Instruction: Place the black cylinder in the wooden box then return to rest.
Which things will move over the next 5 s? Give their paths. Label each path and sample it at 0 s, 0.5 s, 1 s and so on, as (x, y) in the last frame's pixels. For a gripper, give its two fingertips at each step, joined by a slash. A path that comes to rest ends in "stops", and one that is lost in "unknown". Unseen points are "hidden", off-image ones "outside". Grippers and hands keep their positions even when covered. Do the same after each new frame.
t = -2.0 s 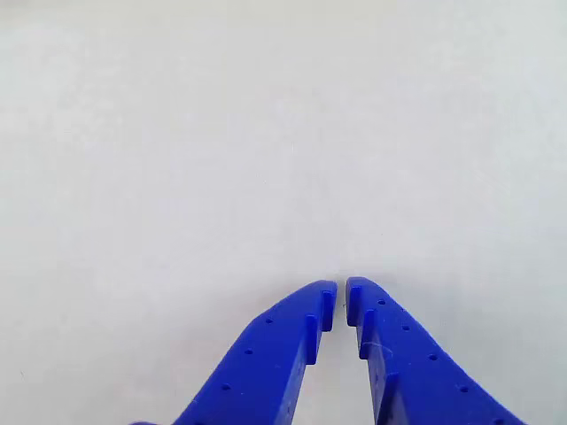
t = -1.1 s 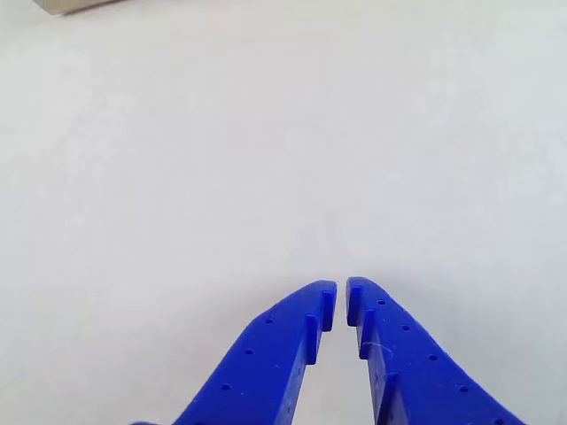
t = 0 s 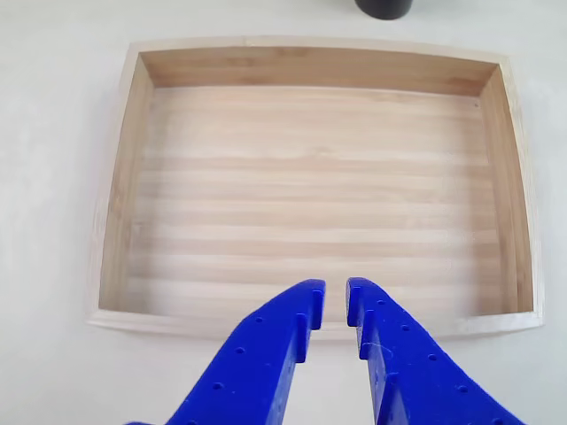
black cylinder: (384, 0) (337, 46) (306, 131) (275, 202) (243, 222) (229, 244) (231, 263) (237, 281) (242, 298) (264, 293) (276, 284)
blue gripper: (321, 282)/(352, 281) (181, 274)/(352, 281) (169, 275)/(352, 281) (159, 275)/(352, 281) (151, 276)/(352, 281) (143, 277)/(352, 281) (144, 277)/(352, 281) (151, 276)/(352, 281) (158, 276)/(352, 281) (179, 275)/(352, 281) (191, 274)/(352, 281)

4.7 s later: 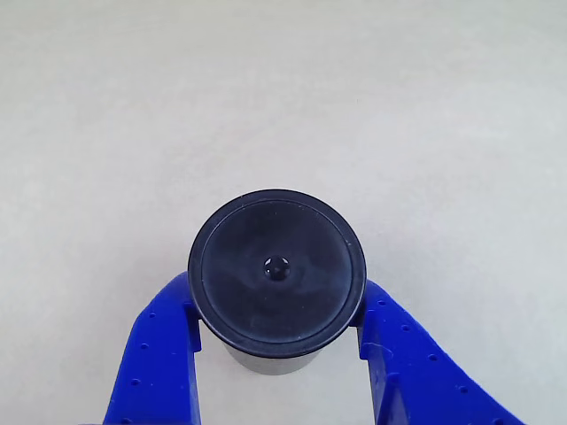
black cylinder: (276, 284) (276, 284) (276, 284) (276, 284) (276, 284) (276, 284) (276, 284) (276, 284) (276, 284) (269, 286) (263, 309)
blue gripper: (191, 274)/(352, 281) (191, 274)/(352, 281) (191, 274)/(352, 281) (191, 274)/(352, 281) (191, 274)/(352, 281) (191, 274)/(352, 281) (191, 274)/(352, 281) (191, 274)/(352, 281) (191, 274)/(352, 281) (160, 276)/(352, 281) (134, 277)/(352, 281)

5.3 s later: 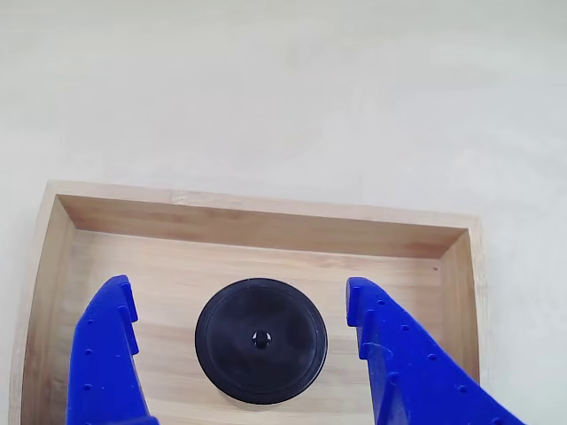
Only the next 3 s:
black cylinder: (261, 341) (299, 300) hidden hidden hidden hidden hidden
blue gripper: (123, 278)/(352, 281) (146, 276)/(352, 281) (212, 279)/(352, 281) (278, 282)/(352, 281) (331, 284)/(352, 281) stops

